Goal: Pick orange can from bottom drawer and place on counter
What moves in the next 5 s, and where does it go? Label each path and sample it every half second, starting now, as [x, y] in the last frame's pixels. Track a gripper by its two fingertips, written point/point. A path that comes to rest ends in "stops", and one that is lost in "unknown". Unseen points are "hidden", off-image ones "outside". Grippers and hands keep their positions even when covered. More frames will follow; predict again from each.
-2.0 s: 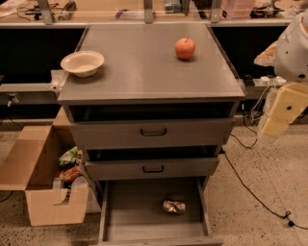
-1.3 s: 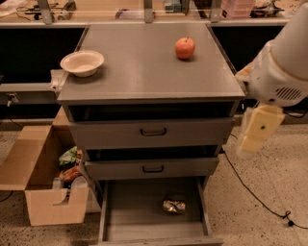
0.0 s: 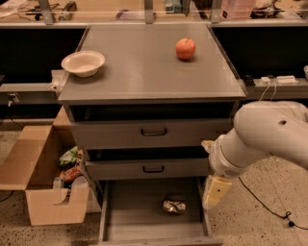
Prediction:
robot gripper: [202, 143]/[206, 208] [200, 159]/[204, 217] [198, 169]/[201, 221] [195, 177]/[196, 224] [192, 184]/[192, 226] [190, 185]/[189, 226] [187, 188]/[184, 227] [182, 189]/[180, 225] [178, 190]/[176, 224] [175, 193]/[173, 222] [171, 198]/[170, 216]

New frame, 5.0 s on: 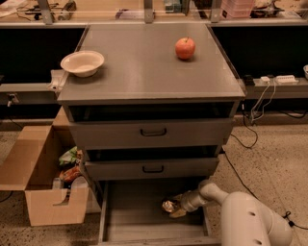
crushed orange can: [173, 206] [174, 202] [175, 201] [175, 201] [169, 202] [162, 203] [157, 199] [153, 187] [151, 176] [155, 161] [164, 130]
robot gripper: [171, 198]/[170, 216] [172, 194]/[171, 210] [174, 192]/[174, 210] [173, 192]/[174, 211] [166, 192]/[169, 212] [158, 191]/[163, 213] [153, 188]/[158, 211] [148, 175]/[154, 200] [146, 163]/[152, 188] [150, 149]/[155, 174] [160, 118]/[162, 143]

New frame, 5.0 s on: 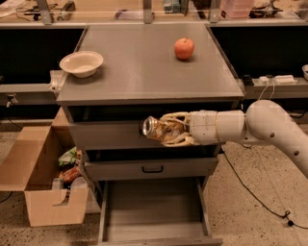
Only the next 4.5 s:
crushed orange can: [164, 130] [164, 126] [167, 106] [173, 87] [180, 76] [187, 67] [192, 62] [194, 61] [195, 63] [195, 64]
robot gripper: [160, 118]/[162, 143] [160, 114]/[162, 140] [164, 94]/[165, 121] [171, 75]/[171, 101] [180, 65]/[179, 90] [189, 58]/[186, 80] [195, 55]/[191, 75] [199, 51]/[191, 74] [205, 47]/[191, 80] [209, 44]/[192, 84]

